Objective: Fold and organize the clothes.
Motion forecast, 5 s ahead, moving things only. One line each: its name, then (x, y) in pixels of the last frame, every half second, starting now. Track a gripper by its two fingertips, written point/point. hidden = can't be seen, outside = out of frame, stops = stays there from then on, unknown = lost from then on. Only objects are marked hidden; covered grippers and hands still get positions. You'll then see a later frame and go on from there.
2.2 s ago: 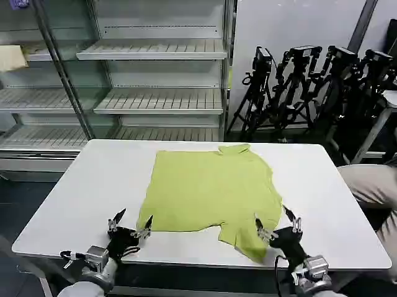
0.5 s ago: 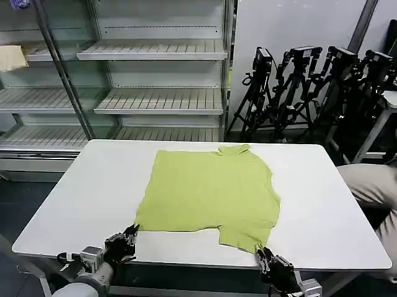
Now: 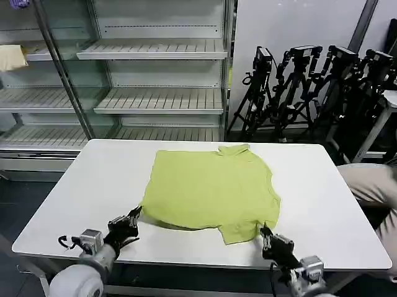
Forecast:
lime green T-shirt: (212, 191) (212, 181) (211, 179) (211, 178) (211, 177) (211, 177) (211, 177) (212, 178) (214, 181) stops
robot's left gripper: (142, 204)/(142, 204) (144, 186)/(144, 186) (146, 183)/(146, 183) (138, 182)/(157, 183) (133, 181)/(152, 182) (135, 189)/(155, 191) (146, 194)/(146, 194) (147, 197)/(147, 197) (137, 201)/(157, 204) (136, 195)/(156, 197) (151, 200)/(151, 200)
robot's right gripper: (258, 208)/(258, 208) (257, 188)/(257, 188) (254, 178)/(254, 178) (242, 181)/(261, 176) (252, 175)/(271, 171) (257, 191)/(277, 187) (268, 199)/(268, 199) (266, 201)/(266, 201) (265, 204)/(265, 204) stops

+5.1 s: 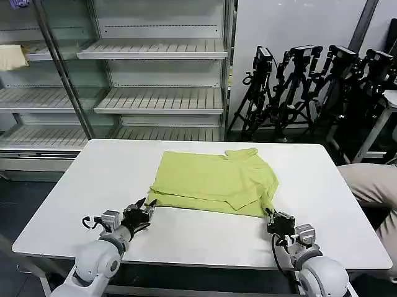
lime green T-shirt: (215, 182) (211, 190) (208, 199) (205, 205) (205, 207) (205, 207) (205, 207) (205, 207) (205, 207) (203, 206) (201, 206)
robot's left gripper: (152, 201)/(152, 201) (151, 207)/(151, 207) (141, 222)/(141, 222) (123, 227)/(146, 231) (118, 216)/(142, 221) (128, 193)/(149, 200) (140, 173)/(159, 177) (140, 168)/(157, 172) (149, 172)/(149, 172) stops
robot's right gripper: (263, 204)/(263, 204) (263, 207)/(263, 207) (265, 219)/(265, 219) (253, 233)/(275, 225) (259, 214)/(283, 207) (256, 175)/(278, 171) (246, 158)/(265, 157) (238, 159)/(256, 158) (244, 162)/(244, 162) (240, 164)/(240, 164) (240, 160)/(240, 160)

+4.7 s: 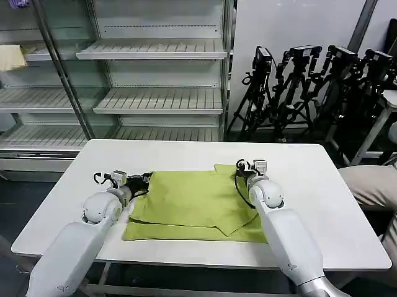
lime green T-shirt: (202, 205) (201, 206) (200, 210) (199, 214) (200, 215) (200, 216) (201, 217) (201, 217) (202, 217) (201, 217) (195, 217)
robot's left gripper: (151, 176)/(151, 176) (149, 174)/(149, 174) (145, 178)/(146, 178) (144, 190)/(144, 190) (144, 193)/(144, 194) (143, 197)/(143, 197) (133, 203)/(152, 207) (126, 201)/(147, 203) (137, 211)/(138, 211) (141, 217)/(142, 217) (132, 211)/(132, 211)
robot's right gripper: (238, 163)/(238, 163) (242, 161)/(242, 161) (245, 166)/(245, 166) (246, 178)/(246, 178) (249, 185)/(249, 185) (249, 189)/(249, 189) (241, 194)/(262, 189) (247, 192)/(269, 186) (247, 186)/(271, 179) stops

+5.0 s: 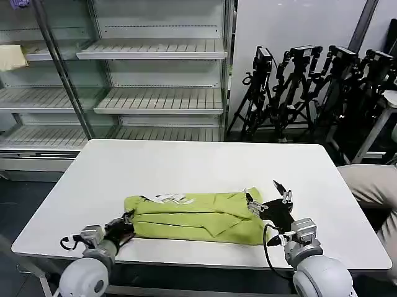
lime green T-shirt: (195, 217) (137, 214) (141, 213) (156, 215) (158, 215) (160, 215) (161, 216) (161, 216) (161, 216) (149, 214) (119, 208)
robot's left gripper: (132, 211)/(132, 211) (70, 195)/(71, 195) (104, 182)/(104, 182) (159, 195)/(160, 195) (176, 199)/(177, 199) (171, 192)/(191, 203) (144, 184)/(166, 192) (124, 198)/(145, 200) (133, 206)/(133, 206) (138, 208)/(138, 208) (116, 200)/(116, 200)
robot's right gripper: (246, 186)/(270, 179) (247, 187)/(271, 179) (258, 188)/(283, 180) (264, 189)/(289, 181) (265, 190)/(291, 183) (264, 189)/(290, 182) (260, 189)/(285, 181) (262, 191)/(287, 183) (263, 191)/(288, 183) (263, 191)/(288, 184) (260, 190)/(285, 182)

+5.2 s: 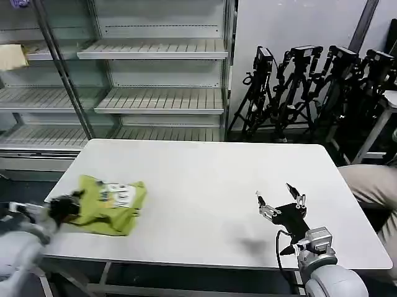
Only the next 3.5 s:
lime green T-shirt: (107, 206) (101, 203) (128, 206) (162, 205) (178, 206) (182, 207) stops
robot's left gripper: (85, 191)/(85, 191) (73, 177)/(73, 177) (159, 206)/(159, 206) (184, 191)/(195, 196) (198, 183)/(220, 189) (157, 159)/(178, 165) (114, 157)/(136, 165) (106, 155)/(129, 163)
robot's right gripper: (257, 189)/(282, 181) (260, 190)/(285, 182) (268, 189)/(294, 182) (276, 184)/(302, 177) (285, 172)/(312, 166) (283, 167)/(308, 161) (264, 164)/(288, 159) (255, 163)/(278, 158)

